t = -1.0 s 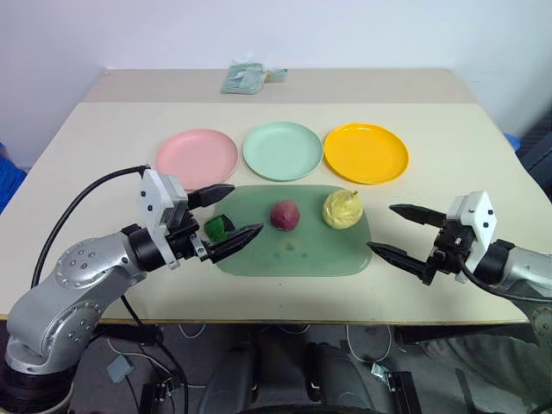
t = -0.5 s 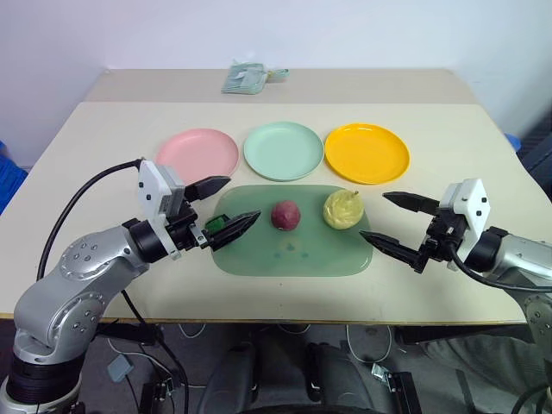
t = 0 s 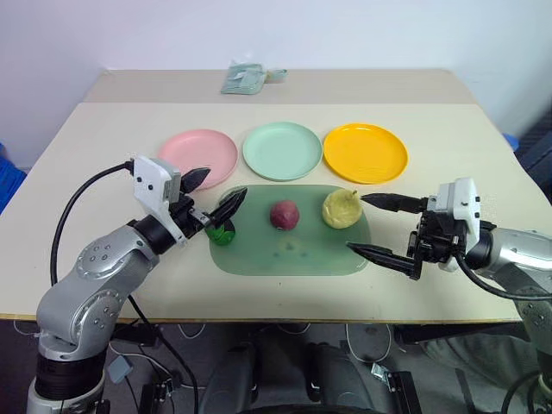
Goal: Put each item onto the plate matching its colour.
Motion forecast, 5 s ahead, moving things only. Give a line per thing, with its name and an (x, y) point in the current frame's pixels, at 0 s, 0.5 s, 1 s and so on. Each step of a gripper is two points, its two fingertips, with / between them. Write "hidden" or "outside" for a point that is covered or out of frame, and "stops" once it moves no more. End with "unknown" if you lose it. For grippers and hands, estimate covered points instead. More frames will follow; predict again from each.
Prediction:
green toy vegetable: (220, 229) (220, 229) (218, 226) (232, 186) (267, 136) (269, 154) stops
left gripper: (210, 169)/(248, 188) (200, 212)/(234, 225) (210, 220)/(232, 225) (221, 182)/(243, 184) (258, 132)/(280, 133) (268, 149)/(294, 152) (274, 175)/(296, 191) (279, 201)/(298, 229) (281, 197)/(299, 225) (276, 188)/(293, 209) (227, 145)/(253, 153)
right gripper: (361, 198)/(346, 244) (340, 198)/(329, 248) (341, 198)/(330, 247) (344, 184)/(330, 231) (348, 144)/(323, 188) (353, 138)/(324, 181) (357, 153)/(328, 195) (361, 168)/(331, 209) (401, 199)/(371, 240) (406, 203)/(377, 244) (396, 197)/(369, 240)

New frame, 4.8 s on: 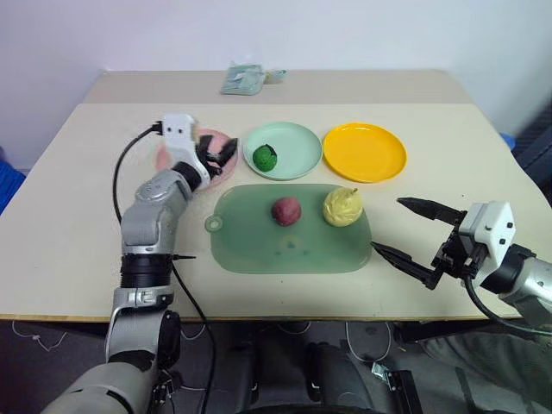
dark red round fruit: (286, 211) (289, 211) (291, 208) (270, 179) (216, 138) (212, 150) (210, 160) (207, 160) stops
yellow pear: (342, 207) (346, 208) (348, 208) (348, 208) (347, 208) (346, 207) (347, 202) (344, 201) (342, 204) (340, 206) (350, 151)
left gripper: (212, 135)/(237, 139) (250, 160)/(275, 173) (277, 181)/(300, 199) (261, 170)/(281, 180) (210, 139)/(231, 141) (235, 159)/(257, 177) (259, 177)/(280, 209) (259, 188)/(279, 222) (260, 186)/(281, 220) (261, 185)/(283, 219) (257, 189)/(281, 223)
right gripper: (397, 199)/(370, 242) (395, 194)/(367, 236) (394, 191)/(364, 232) (395, 191)/(363, 232) (389, 186)/(359, 227) (368, 187)/(340, 221) (353, 182)/(327, 210) (348, 179)/(322, 207) (346, 182)/(322, 207) (344, 185)/(323, 206) (356, 129)/(330, 149)

